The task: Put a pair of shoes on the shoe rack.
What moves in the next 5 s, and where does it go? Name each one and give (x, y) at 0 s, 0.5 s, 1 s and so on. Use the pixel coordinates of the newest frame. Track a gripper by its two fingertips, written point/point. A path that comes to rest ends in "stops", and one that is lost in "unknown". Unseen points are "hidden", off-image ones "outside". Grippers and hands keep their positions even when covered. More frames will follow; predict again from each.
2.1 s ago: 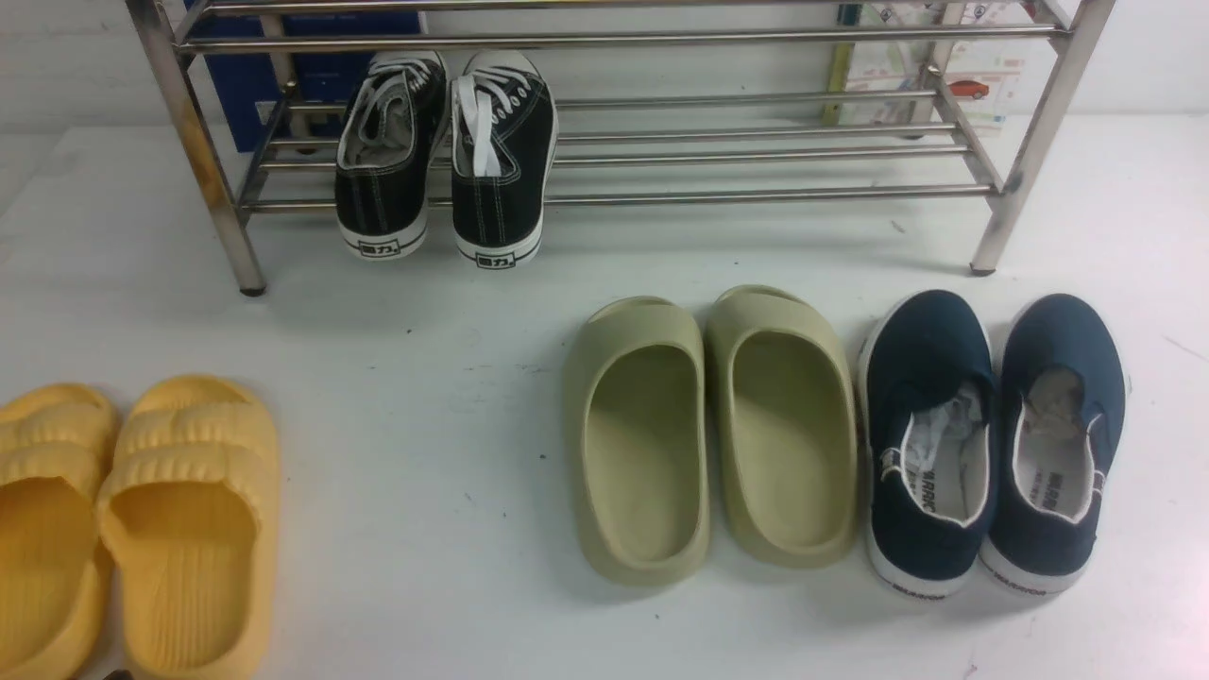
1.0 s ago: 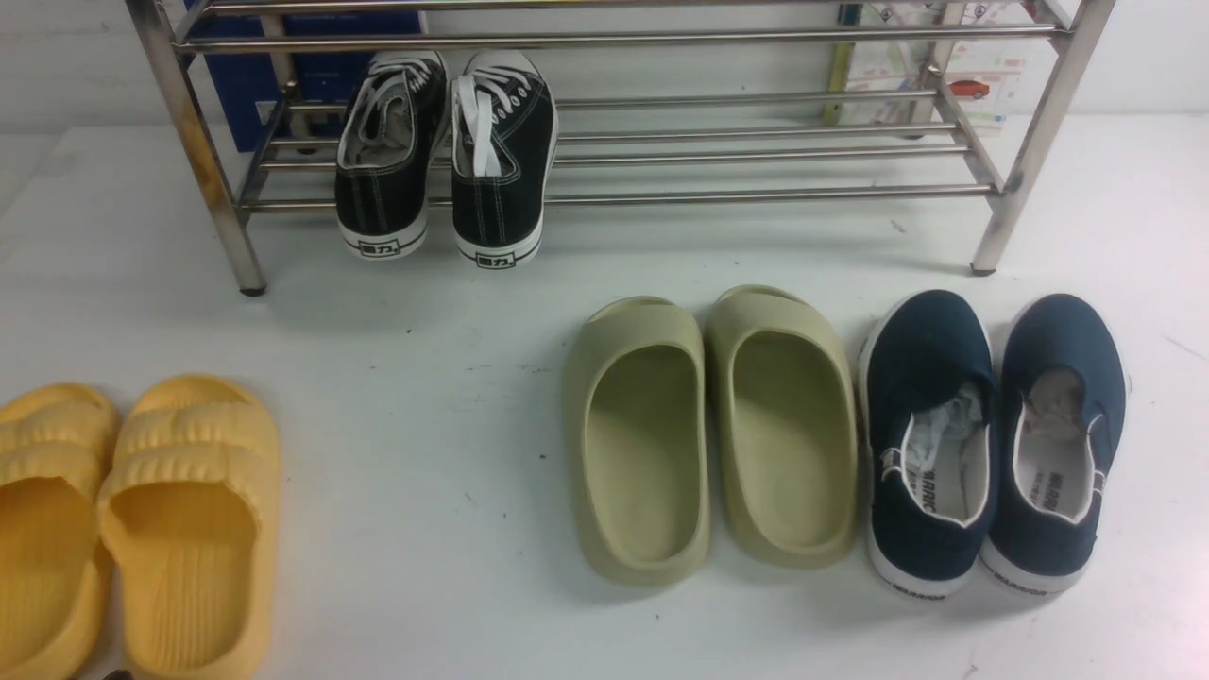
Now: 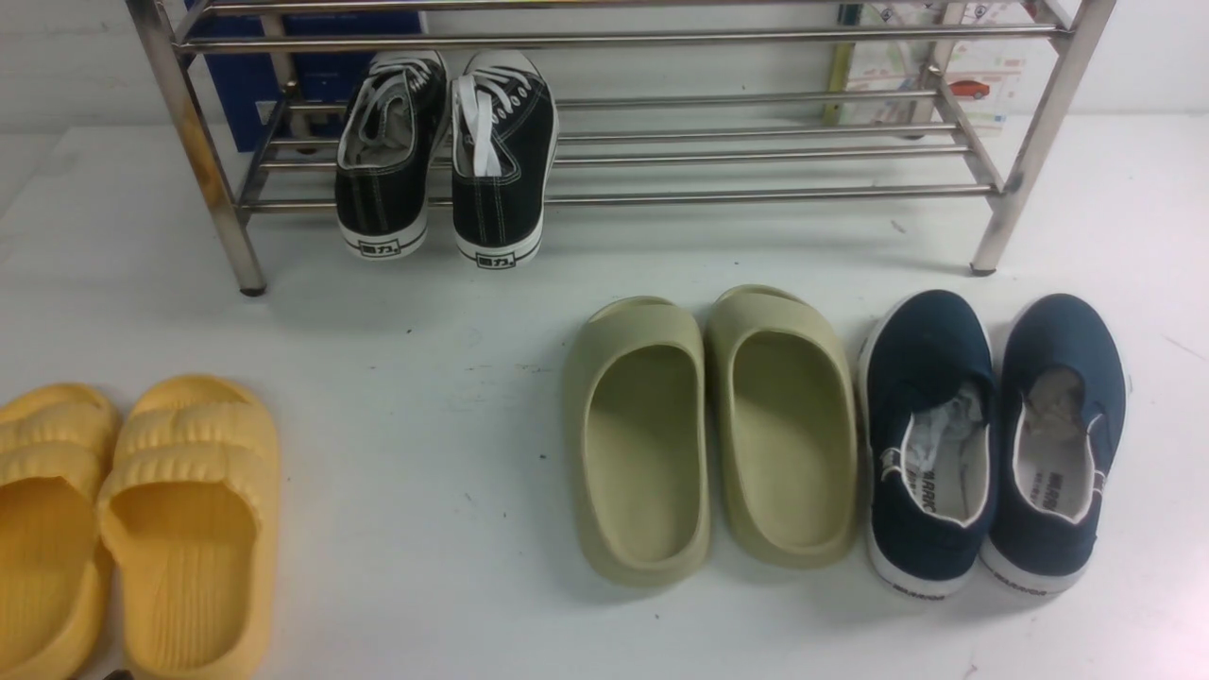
navy slip-on shoe: (928, 444) (928, 444) (928, 444) (928, 444) (862, 350) (797, 257) (763, 236) (729, 206) (740, 173) (738, 156) (735, 159)
robot's right gripper: outside outside (1002, 442)/(1049, 446) (858, 455)/(924, 466) (886, 469)/(895, 469) (798, 242)/(807, 241) (702, 247)/(710, 247) (699, 204)/(707, 204) (717, 181)/(725, 180) (706, 166)/(718, 164) (707, 136)/(750, 133)

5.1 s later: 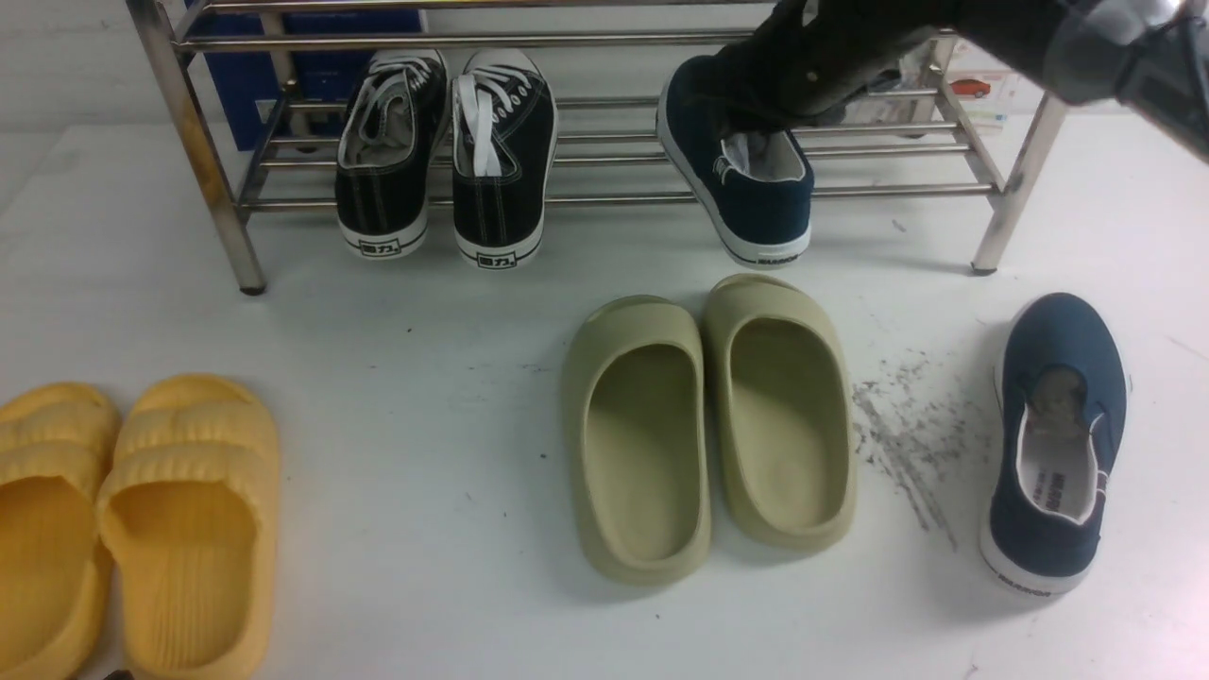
navy slip-on shoe: (735, 161) (732, 158) (729, 151) stops
robot's right gripper: (715, 126)/(759, 123) (817, 238)/(817, 238) (754, 229)/(754, 229) (742, 200)/(742, 200) (750, 180)/(751, 180) (944, 92)/(946, 92) (1157, 289)/(1160, 289) outside outside outside outside

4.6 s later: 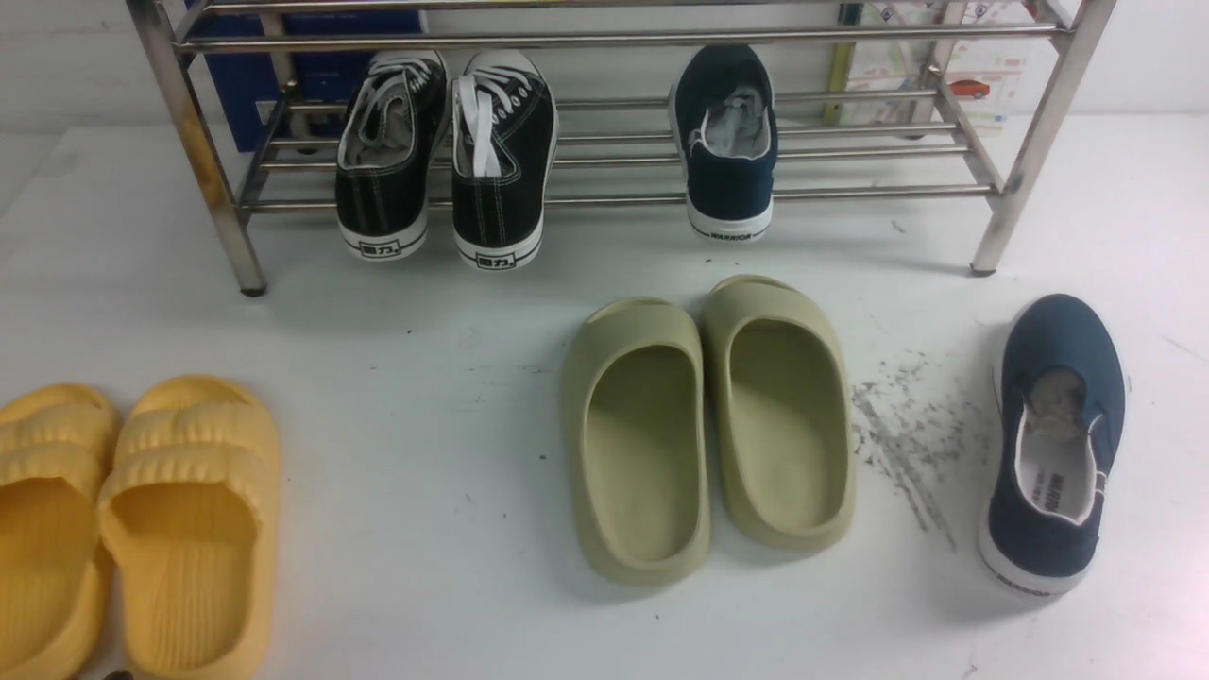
navy slip-on shoe: (1054, 444) (1054, 444) (1054, 444) (1054, 444) (1054, 444) (1054, 444) (985, 337) (923, 246) (870, 186) (856, 155) (853, 145)
robot's right gripper: outside outside outside outside (1123, 390)/(1162, 395) (985, 449)/(1036, 460) (970, 443)/(975, 443) (896, 242)/(901, 242) (834, 223)/(838, 223) (826, 181)/(830, 181) (821, 171)/(827, 171)

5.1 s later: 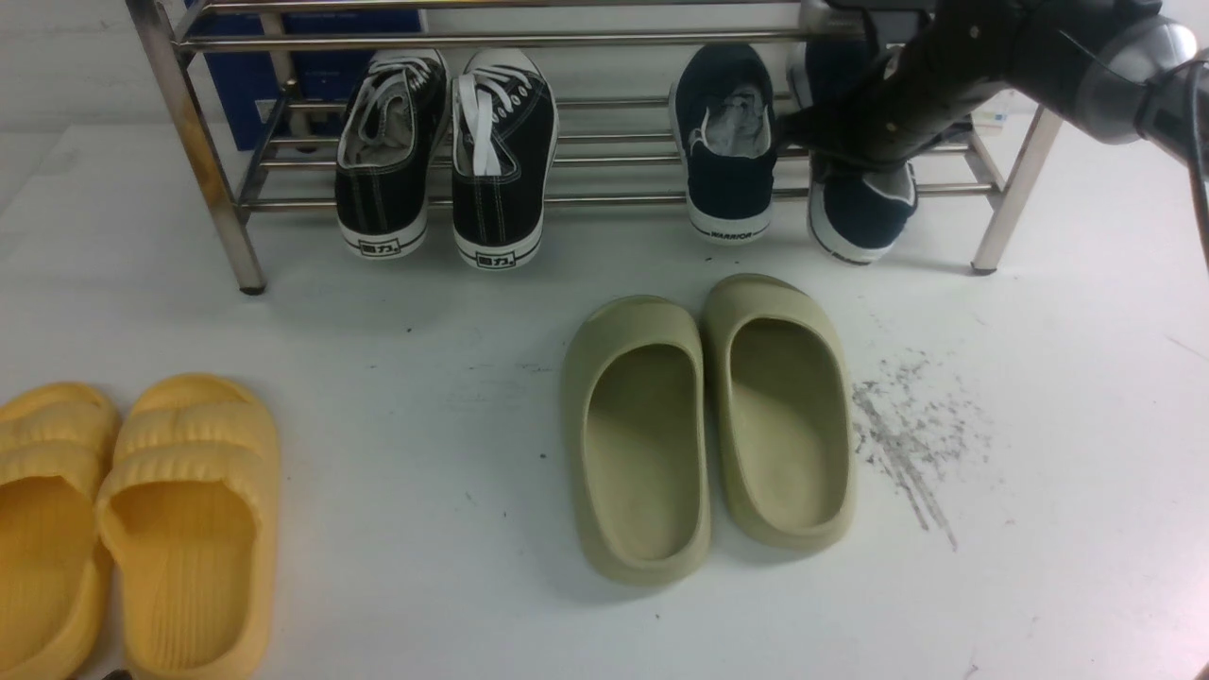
navy slip-on shoe: (852, 144) (835, 142) (835, 142) (835, 142) (830, 140) stops
robot's right gripper: (818, 167)/(829, 166) (822, 133)/(863, 132) (899, 211)/(900, 211) (860, 255)/(860, 255) (867, 190)/(867, 190) (898, 199)/(899, 198) (1015, 173)/(1016, 173) (1187, 405)/(1190, 404) outside outside outside

